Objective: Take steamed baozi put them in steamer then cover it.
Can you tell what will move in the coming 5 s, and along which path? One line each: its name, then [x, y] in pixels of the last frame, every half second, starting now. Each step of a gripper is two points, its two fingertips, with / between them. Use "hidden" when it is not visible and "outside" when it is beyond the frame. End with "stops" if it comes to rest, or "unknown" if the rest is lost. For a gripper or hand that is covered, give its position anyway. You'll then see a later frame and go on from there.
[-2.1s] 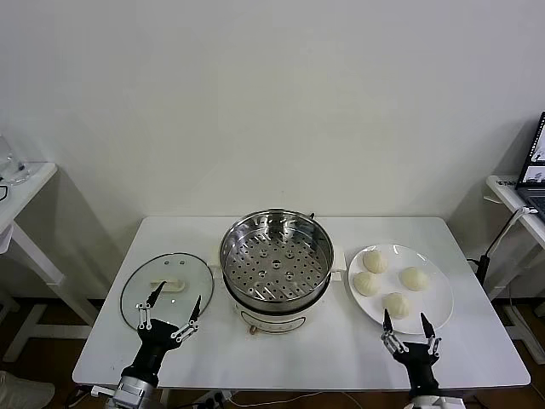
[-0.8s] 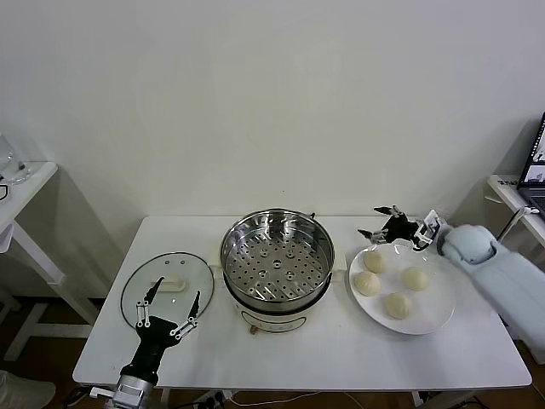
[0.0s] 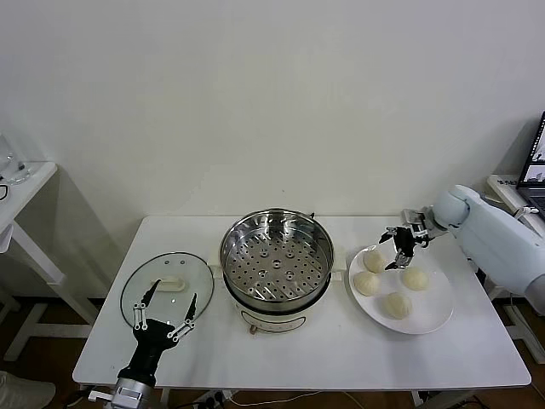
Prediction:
white baozi: [376, 261] [376, 261] [374, 261] [364, 236] [325, 213] [294, 218] [277, 236] [274, 240] stops
robot's right gripper: [384, 245]/[390, 271] [379, 249]/[388, 275] [378, 252]/[385, 273] [365, 225]/[378, 245] [310, 199]/[333, 213] [275, 223]/[301, 230] [268, 237]/[293, 242] [267, 234]/[297, 241] [311, 207]/[335, 230] [370, 241]/[384, 268] [373, 263]/[382, 291]

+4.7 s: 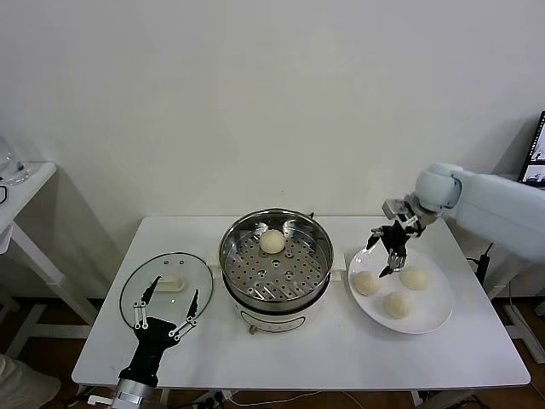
white baozi: [367, 283] [367, 283] [366, 283] [366, 282] [360, 254] [327, 235] [283, 239] [256, 255] [252, 259] [248, 264] [246, 266]
robot's right gripper: [374, 254]/[386, 281] [370, 266]/[378, 293] [367, 269]/[374, 295] [368, 273]/[374, 293] [364, 240]/[371, 261] [324, 214]/[334, 236] [277, 231]/[287, 253] [252, 246]/[262, 267] [244, 254]/[256, 277] [254, 243]/[270, 269] [343, 225]/[361, 252]

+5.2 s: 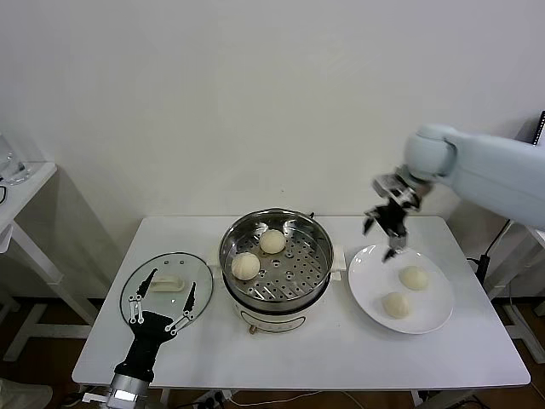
white baozi: [397, 305] [397, 305] [397, 305] [396, 303] [385, 281] [338, 236] [297, 260] [279, 279] [278, 287] stops
robot's right gripper: [377, 239]/[395, 267] [402, 275]/[418, 303] [396, 288]/[410, 316] [397, 295]/[409, 318] [388, 271]/[401, 292] [322, 221]/[344, 237] [278, 258]/[306, 261] [272, 283]/[299, 280] [265, 291]/[299, 284] [282, 251]/[318, 257] [380, 210]/[400, 238]

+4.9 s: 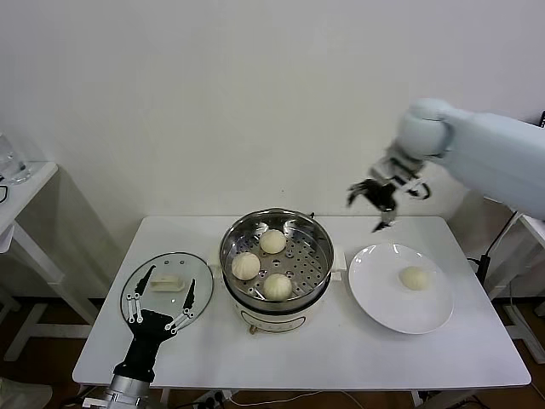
white baozi: [414, 278] [414, 278] [414, 278] [414, 278] [400, 259] [383, 235] [340, 225] [309, 237] [304, 253] [302, 258] [302, 258]
robot's left gripper: [151, 269]/[193, 283] [145, 271]/[188, 284] [141, 273]/[184, 287] [139, 273]/[182, 286] [139, 273]/[182, 286] [138, 267]/[181, 280] [142, 264]/[185, 277] stops
robot's right gripper: [360, 208]/[383, 234] [420, 232]/[433, 260] [424, 255]/[433, 282] [414, 267]/[422, 292] [417, 265]/[423, 287] [395, 233]/[403, 254] [333, 209]/[345, 230] [307, 230]/[320, 250] [305, 246]/[317, 265] [297, 245]/[313, 270] [272, 202]/[278, 235]

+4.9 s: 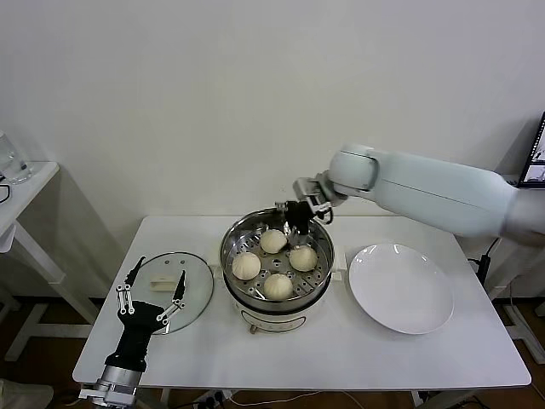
glass lid with white handle: [167, 292] [167, 292] [167, 292] [167, 292] [167, 292] [167, 292] [167, 292] [167, 292] [160, 287] [144, 256] [175, 231]
robot's left gripper: [141, 260]/[184, 274] [141, 258]/[182, 273] [140, 264]/[170, 280] [149, 281]/[163, 297] [158, 279]/[166, 295] [158, 269]/[165, 285] [162, 262]/[169, 279] [163, 263]/[167, 275] [164, 269]/[165, 271] [133, 236]/[135, 238] [154, 195]/[156, 197]
robot's right gripper: [274, 220]/[284, 251] [317, 130]/[295, 158] [420, 166]/[383, 173] [449, 243]/[412, 241] [447, 270]/[411, 266] [442, 281]/[406, 277] [441, 284]/[405, 280] [438, 285]/[402, 281] [440, 283]/[404, 279] [442, 281]/[406, 276] [447, 278]/[410, 273]

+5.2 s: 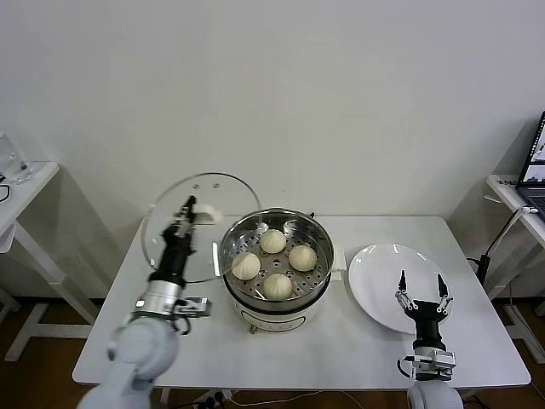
glass lid with white handle: [201, 228] [244, 244] [265, 251] [276, 252] stops
robot's left gripper: [187, 196]/[189, 199] [237, 212]/[238, 216] [259, 219]/[260, 222] [272, 221]/[273, 225] [278, 224]/[278, 227] [277, 223]/[277, 226] [277, 224]/[277, 227] [275, 223]/[274, 229] [274, 221]/[275, 241] [232, 212]/[246, 238] [170, 220]/[203, 237]
robot's right gripper: [443, 278]/[407, 273] [433, 277]/[398, 273] [428, 278]/[394, 274] [428, 277]/[394, 274] [429, 278]/[394, 275] [428, 279]/[393, 275] [428, 277]/[394, 274] [426, 274]/[392, 271] stops

